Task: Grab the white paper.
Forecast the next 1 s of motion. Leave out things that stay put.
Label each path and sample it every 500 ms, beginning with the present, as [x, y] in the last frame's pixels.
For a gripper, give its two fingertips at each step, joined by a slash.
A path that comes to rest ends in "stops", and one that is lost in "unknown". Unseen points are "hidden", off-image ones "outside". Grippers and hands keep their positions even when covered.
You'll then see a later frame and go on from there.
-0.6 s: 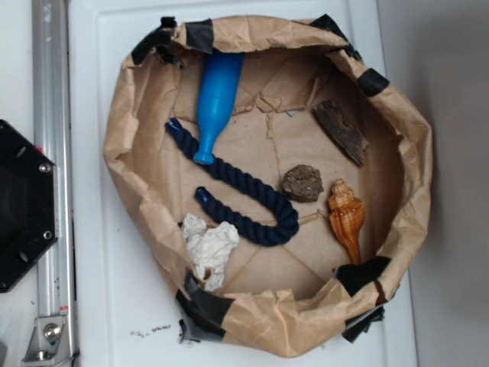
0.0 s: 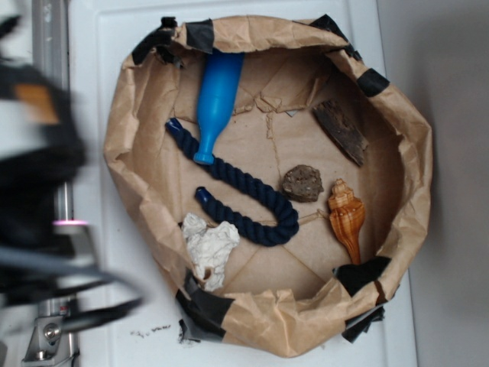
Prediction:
black robot gripper: outside [194, 197]/[242, 269] [190, 226]/[229, 268]

